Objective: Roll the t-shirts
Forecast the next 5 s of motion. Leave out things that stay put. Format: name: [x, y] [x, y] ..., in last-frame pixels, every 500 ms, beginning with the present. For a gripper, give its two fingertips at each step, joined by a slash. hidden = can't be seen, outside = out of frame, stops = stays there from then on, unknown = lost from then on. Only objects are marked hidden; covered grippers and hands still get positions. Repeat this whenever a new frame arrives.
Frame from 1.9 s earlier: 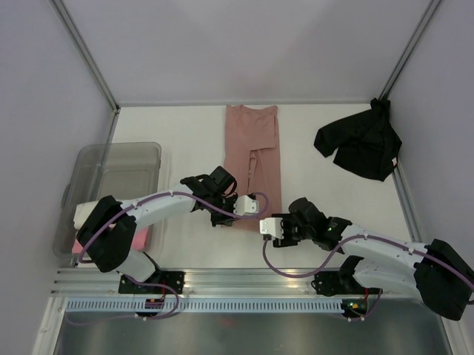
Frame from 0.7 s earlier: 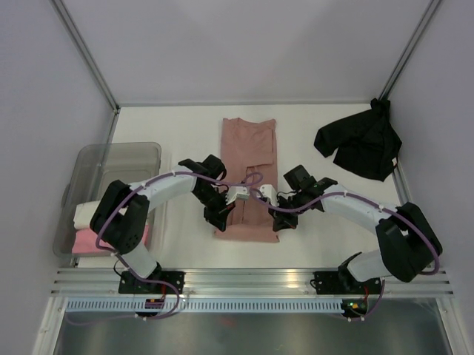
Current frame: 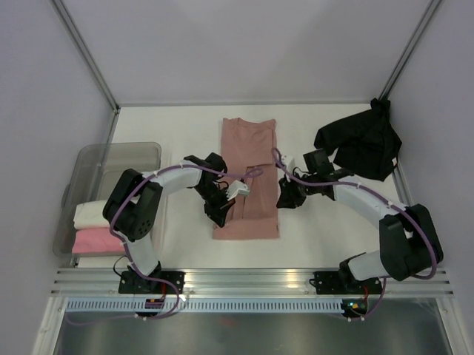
robot's left gripper: [223, 226]/[223, 226] [224, 223]/[224, 223] [223, 215]/[224, 219] [215, 196]/[217, 202] [222, 224]/[219, 239] [223, 225]/[223, 225] [224, 219]/[224, 219] [222, 225]/[222, 225] [218, 232]/[218, 232] [217, 236]/[217, 236] [216, 227]/[216, 227]
robot's right gripper: [277, 206]/[278, 204] [259, 215]/[259, 215] [262, 220]/[262, 220] [263, 221]/[263, 221] [262, 220]/[262, 220] [263, 220]/[263, 219] [270, 220]/[275, 206] [269, 243]/[271, 226] [271, 238]/[271, 238] [272, 234]/[272, 234] [272, 226]/[273, 222]

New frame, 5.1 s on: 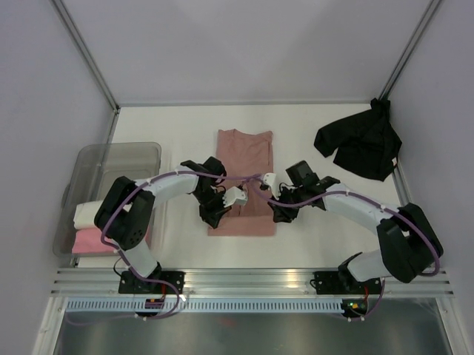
dusty pink t-shirt: [243, 184] [243, 184] [242, 184] [242, 183] [242, 183] [242, 183] [243, 181] [241, 183] [238, 188] [238, 192] [239, 198]
robot's left gripper: [216, 227]/[216, 227] [216, 226]/[216, 226] [217, 223]/[217, 225] [215, 211]/[216, 217] [212, 192]/[215, 199] [217, 216]/[215, 233] [218, 220]/[218, 222] [221, 224]/[221, 224] [215, 234]/[215, 234] [213, 233]/[213, 233] [211, 240]/[211, 240]
robot's right gripper: [274, 220]/[276, 215] [257, 221]/[257, 221] [256, 221]/[256, 221] [257, 222]/[257, 222] [257, 221]/[257, 221] [257, 221]/[257, 221] [258, 220]/[258, 220] [263, 223]/[267, 212] [264, 241]/[265, 225] [261, 241]/[261, 241] [265, 240]/[265, 240]

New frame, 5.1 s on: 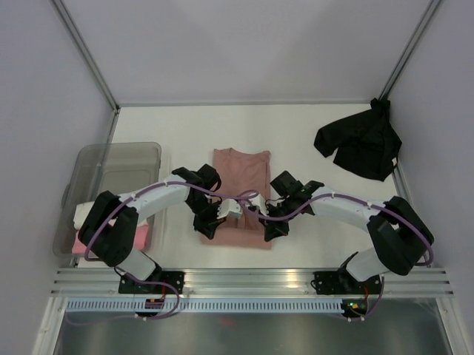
dusty pink t-shirt: [239, 199] [239, 195] [238, 194] [238, 193] [238, 192] [238, 191] stops
robot's left gripper: [212, 237]/[212, 237] [212, 228]/[212, 231] [211, 229]/[211, 229] [210, 227]/[210, 227] [209, 223]/[210, 226] [208, 212]/[209, 221] [214, 209]/[212, 221] [214, 222]/[210, 234] [212, 219]/[209, 232] [213, 224]/[209, 237] [215, 222]/[215, 222]
robot's right gripper: [265, 239]/[265, 239] [265, 229]/[266, 229] [271, 208]/[273, 206] [251, 232]/[251, 232] [249, 224]/[249, 224] [254, 222]/[254, 222] stops

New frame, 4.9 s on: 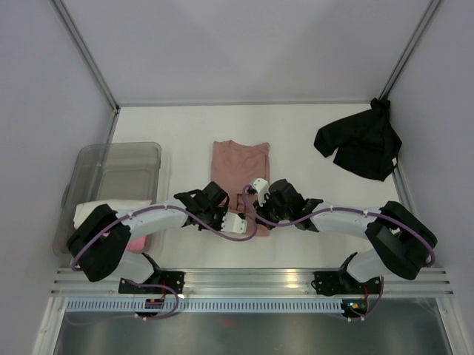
dusty pink t-shirt: [239, 189] [239, 189] [235, 192] [235, 192] [233, 192] [234, 199] [236, 205] [235, 205] [234, 203] stops
robot's left gripper: [215, 223]/[214, 224] [213, 226]/[213, 226] [211, 228]/[211, 228] [212, 228]/[212, 228] [211, 229]/[211, 229] [209, 232]/[209, 232] [208, 231]/[208, 231] [209, 223]/[209, 223] [207, 221]/[207, 221] [204, 217]/[206, 222] [195, 209]/[197, 215]
robot's right gripper: [256, 221]/[256, 221] [254, 215]/[255, 212] [257, 232]/[259, 218] [260, 242]/[261, 225] [258, 233]/[258, 232] [261, 228]/[261, 228] [263, 233]/[263, 233] [264, 222]/[265, 220] [256, 207]/[256, 206] [249, 222]/[249, 222] [250, 223]/[250, 223]

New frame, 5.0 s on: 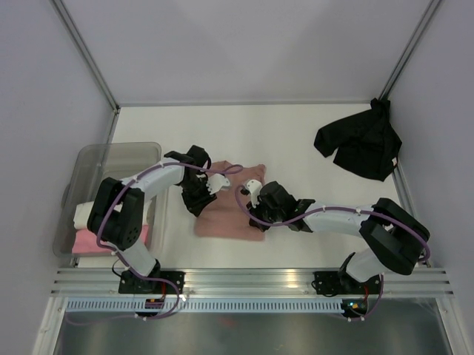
dusty pink t-shirt: [232, 202] [232, 201] [233, 201] [236, 199] [236, 200] [235, 200] [232, 201] [230, 208] [232, 217] [236, 213] [236, 210]
robot's left gripper: [196, 209]/[198, 215] [201, 188]/[203, 198] [207, 223]/[202, 241] [210, 222]/[209, 224] [211, 224]/[211, 224] [209, 225]/[209, 225] [206, 228]/[206, 228] [206, 236]/[206, 236] [205, 230]/[205, 232] [204, 218]/[205, 226] [207, 220]/[207, 220]
robot's right gripper: [250, 223]/[250, 223] [251, 223]/[251, 223] [251, 222]/[251, 222] [251, 222]/[251, 222] [254, 219]/[258, 211] [259, 246]/[260, 231] [259, 231]/[259, 231] [262, 231]/[262, 231] [262, 229]/[262, 229] [265, 223]/[265, 223] [264, 218]/[266, 216]

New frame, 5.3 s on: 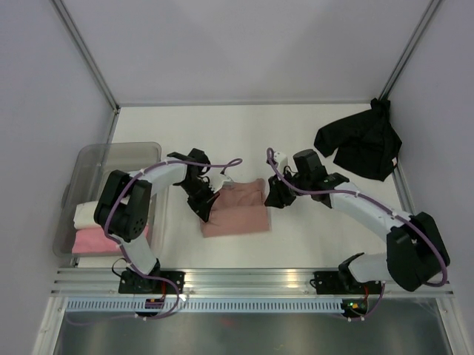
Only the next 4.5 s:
robot's left gripper: [207, 220]/[207, 220] [207, 218]/[207, 218] [205, 215]/[207, 218] [203, 202]/[206, 207] [213, 198]/[215, 213] [211, 212]/[208, 234] [211, 220]/[211, 222] [211, 222]/[211, 222] stops
robot's right gripper: [265, 204]/[268, 200] [239, 217]/[239, 217] [244, 212]/[244, 212] [248, 210]/[248, 210] [248, 211]/[248, 211] [248, 211]/[248, 211] [249, 211]/[249, 211] [261, 210]/[266, 200] [263, 232]/[265, 217] [259, 219]/[259, 219]

